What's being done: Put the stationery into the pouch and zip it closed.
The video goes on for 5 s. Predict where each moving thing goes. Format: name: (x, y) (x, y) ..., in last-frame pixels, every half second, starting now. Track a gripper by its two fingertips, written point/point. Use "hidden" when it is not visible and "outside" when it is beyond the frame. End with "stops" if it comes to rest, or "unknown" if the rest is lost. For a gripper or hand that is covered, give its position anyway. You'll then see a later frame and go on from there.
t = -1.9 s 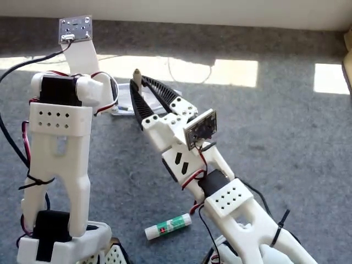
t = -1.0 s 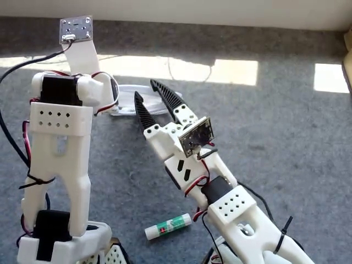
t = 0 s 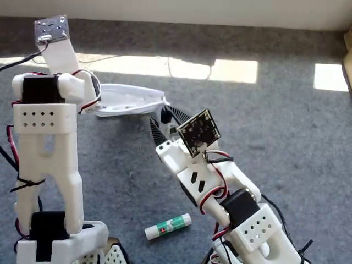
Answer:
translucent white zipper pouch: (129, 101) (107, 99) (102, 98) stops
green and white glue stick: (168, 227) (168, 227) hidden hidden hidden hidden hidden (202, 197) (201, 196) hidden (197, 196)
coiled white cable zipper pull: (168, 128) (152, 121) (149, 120) stops
left gripper: (94, 98)/(96, 101) (73, 98)/(75, 101) (68, 98)/(70, 101) stops
right gripper: (151, 117)/(166, 105) (175, 168)/(188, 156) (174, 195)/(185, 182) (168, 216)/(177, 201) (164, 229)/(171, 215) (169, 223)/(175, 211) (179, 205)/(188, 194) (190, 198)/(203, 186) stops

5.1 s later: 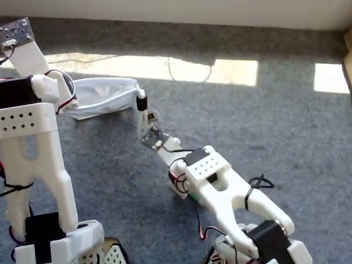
translucent white zipper pouch: (102, 98) (122, 99) (142, 100) (154, 101) (151, 102) (149, 103) (149, 104) (148, 103) (148, 103) (150, 104) (151, 106)
green and white glue stick: (197, 196) (199, 172) (200, 148) (191, 125) (165, 104) (142, 88) (137, 95) (142, 96) (146, 97) (149, 101) (151, 103)
coiled white cable zipper pull: (148, 120) (162, 126) (176, 131) (184, 134) hidden hidden hidden hidden hidden hidden hidden
left gripper: (68, 98)/(69, 102) (88, 97)/(89, 101) (108, 96)/(109, 100) (120, 96)/(121, 100) (118, 98)/(119, 101) (116, 99)/(117, 102) (116, 99)/(117, 102) (115, 99)/(116, 102) (115, 99)/(116, 102) (116, 100)/(117, 103) (118, 100)/(119, 103)
right gripper: (188, 197)/(201, 186) (190, 173)/(203, 163) (191, 148)/(206, 140) (181, 124)/(198, 116) (153, 99)/(173, 90) (129, 80)/(150, 71) (124, 88)/(144, 79) (129, 89)/(148, 81) (133, 91)/(150, 82) (134, 99)/(147, 86) (138, 104)/(151, 89)

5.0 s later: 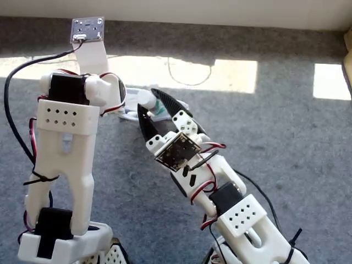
green and white glue stick: (151, 103) (147, 112) (146, 108) (146, 108) (144, 108) (141, 110) (139, 110) (138, 109) (137, 111) (139, 110) (143, 110)
right gripper: (138, 104)/(151, 89) (140, 104)/(157, 85) (150, 111)/(168, 92) (150, 97)/(172, 86) (136, 102)/(157, 93) (139, 104)/(154, 98) (140, 107)/(152, 102) (137, 107)/(152, 102) (133, 109)/(149, 105) (134, 109)/(150, 104) (137, 111)/(152, 105)

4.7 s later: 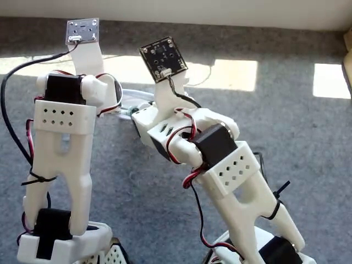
green and white glue stick: (141, 109) (144, 111) (147, 110) stops
right gripper: (135, 109)/(150, 103) (138, 112)/(153, 106) (143, 115)/(157, 110) (160, 119)/(174, 113) (172, 124)/(188, 118) (176, 129)/(194, 124) (180, 135)/(200, 129) (181, 134)/(212, 123) (174, 131)/(207, 119) (171, 125)/(203, 112) (171, 122)/(195, 109)

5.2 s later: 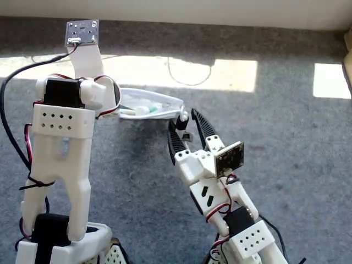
translucent white zipper pouch: (149, 105) (149, 105) (149, 105) (149, 105) (148, 106) (148, 106) (147, 107) (155, 111) (177, 118) (200, 118) (213, 113)
beige pen: (137, 113) (137, 113) (137, 113) (137, 113) (137, 113) (137, 114) (137, 114) (146, 116) (169, 122) hidden hidden
green and white glue stick: (149, 109) (149, 109) (149, 109) (149, 109) (149, 110) (149, 111) (149, 112) (155, 114) (173, 116) (195, 118) hidden
coiled white cable zipper pull: (179, 135) (172, 137) (170, 137) (169, 138) (172, 140) (175, 143) (178, 145) (188, 159) (191, 168) (195, 167) (202, 165)
left gripper: (114, 102)/(115, 105) (114, 102)/(115, 105) (114, 102)/(115, 105) (114, 102)/(115, 105) (114, 102)/(116, 105) (115, 102)/(116, 105) (116, 102)/(117, 106) (129, 99)/(130, 103) (161, 98)/(163, 101) (194, 95)/(196, 98) (212, 92)/(215, 96)
right gripper: (171, 120)/(193, 108) (173, 119)/(186, 114) (173, 118)/(185, 115) (173, 119)/(185, 115) (174, 121)/(186, 118) (176, 124)/(187, 120) (177, 127)/(189, 123) (182, 142)/(193, 136) (185, 158)/(196, 150) (191, 153)/(202, 147) (200, 150)/(212, 145)

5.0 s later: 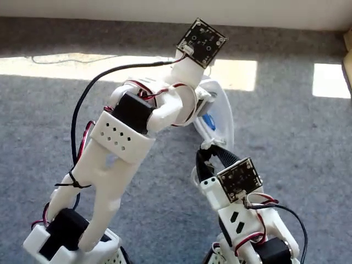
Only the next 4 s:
translucent white zipper pouch: (213, 113) (199, 106) (194, 107) (219, 113) (239, 124) stops
green and white glue stick: hidden (188, 98) (189, 100) hidden (210, 117) (212, 115) (208, 117) stops
coiled white cable zipper pull: (202, 165) (195, 165) (189, 167) (199, 164) (201, 168) (217, 170) (220, 170) (220, 172) (219, 172)
left gripper: (212, 92)/(215, 96) (194, 82)/(196, 85) (190, 80)/(193, 83) (232, 90)/(237, 93) (222, 75)/(234, 78) (183, 81)/(195, 85) (171, 93)/(184, 97) (170, 118)/(189, 125) (180, 120)/(205, 145)
right gripper: (200, 150)/(212, 145) (190, 152)/(200, 146) (183, 155)/(193, 148) (195, 150)/(207, 144) (196, 152)/(210, 147) (212, 154)/(225, 149) (215, 151)/(229, 146) stops

